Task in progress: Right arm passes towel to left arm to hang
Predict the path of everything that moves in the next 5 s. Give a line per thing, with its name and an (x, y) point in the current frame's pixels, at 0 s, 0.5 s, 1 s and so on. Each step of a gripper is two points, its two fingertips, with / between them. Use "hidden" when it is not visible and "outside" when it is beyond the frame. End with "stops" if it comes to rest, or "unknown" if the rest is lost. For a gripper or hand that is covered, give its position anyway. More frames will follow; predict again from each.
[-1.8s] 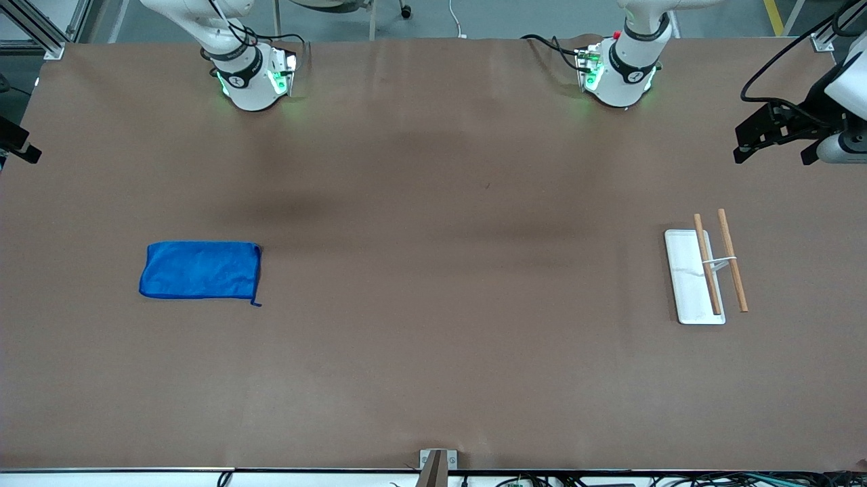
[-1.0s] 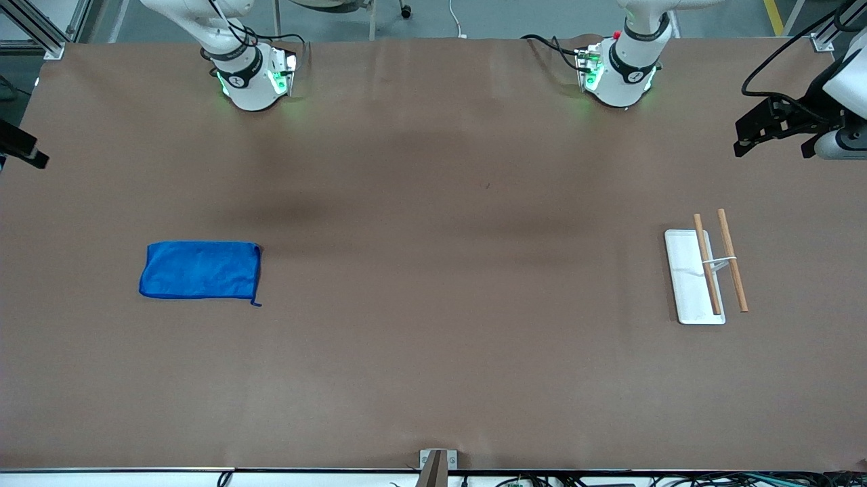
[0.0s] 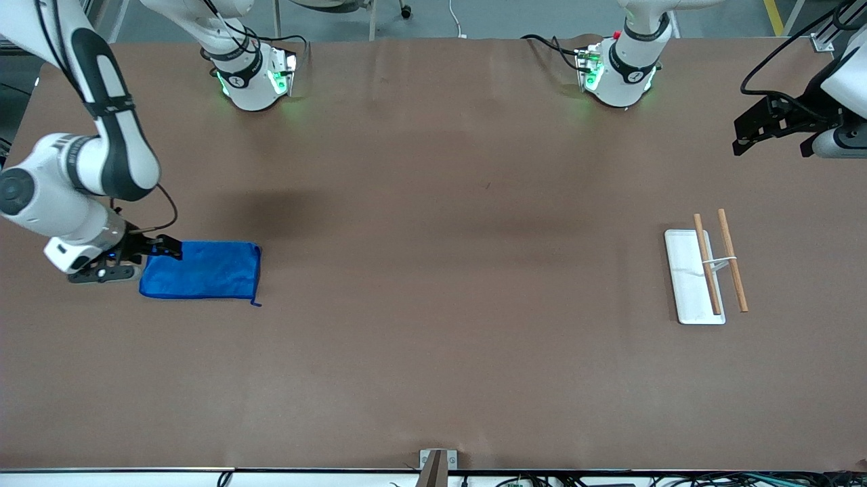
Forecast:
blue towel: (201, 271) (201, 271) (201, 271) (201, 271) (204, 266) (208, 255) (286, 247) (379, 226) (447, 199) (503, 172) (522, 159)
robot's left gripper: (737, 151)/(798, 153) (737, 151)/(798, 152) (737, 151)/(798, 152) (737, 151)/(798, 152) (737, 151)/(798, 152) (737, 151)/(799, 153) (734, 148)/(795, 154) (688, 159)/(734, 170) (612, 188)/(632, 199) (572, 190)/(574, 199) (574, 174)/(558, 180)
robot's right gripper: (138, 259)/(176, 256) (166, 264)/(200, 260) (176, 266)/(205, 262) (187, 266)/(197, 265) (187, 257)/(189, 257) (183, 243)/(185, 243) (273, 234)/(274, 233) (370, 211)/(371, 210) (454, 180)/(454, 179) (499, 156)/(499, 154) (525, 139)/(525, 137)

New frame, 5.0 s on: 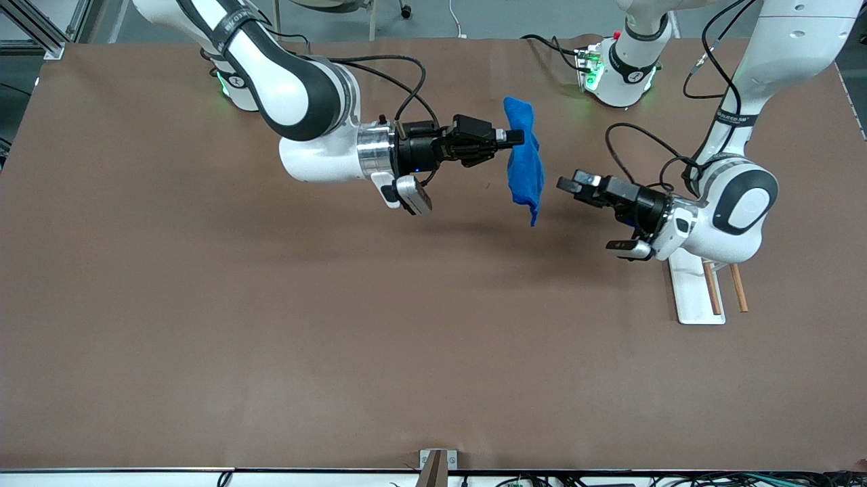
blue towel: (523, 158) (535, 158) (539, 157) (545, 160) (549, 171) (545, 202) (636, 238) (686, 257) (727, 258) (743, 259) (740, 261)
robot's left gripper: (575, 173)/(559, 180) (583, 168)/(557, 179) (568, 171)/(538, 181) (564, 170)/(553, 174) (570, 178)/(569, 179) (572, 210)/(572, 210) (643, 230)/(643, 230) (706, 240)/(707, 240) (777, 242)/(778, 242) (804, 263)/(806, 263) (797, 267)/(798, 267)
robot's right gripper: (525, 139)/(525, 137) (537, 141)/(536, 139) (543, 135)/(543, 134) (543, 136)/(543, 134) (541, 141)/(541, 139) (518, 182)/(524, 164) (459, 232)/(474, 207) (378, 268)/(394, 242) (263, 271)/(280, 248) (176, 254)/(205, 237) (92, 230)/(138, 227)

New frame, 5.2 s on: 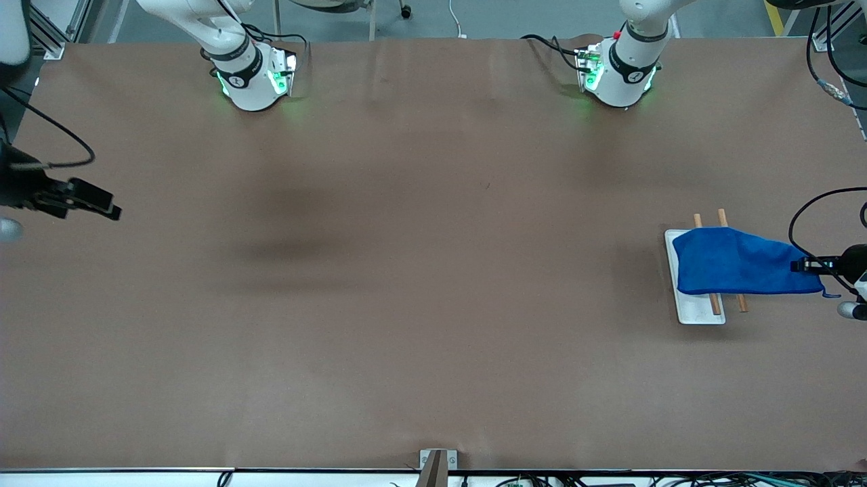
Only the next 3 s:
blue towel: (738, 262) (710, 262) stops
robot's left gripper: (792, 267)/(794, 267) (778, 268)/(799, 268) (805, 267)/(851, 263) (837, 240)/outside (810, 190)/outside (761, 158)/(823, 161) (752, 149)/(812, 149)
robot's right gripper: (67, 213)/(116, 215) outside/(33, 187) outside/(36, 167) outside/(46, 167) outside/(55, 167) outside/(43, 162) outside/(41, 162)

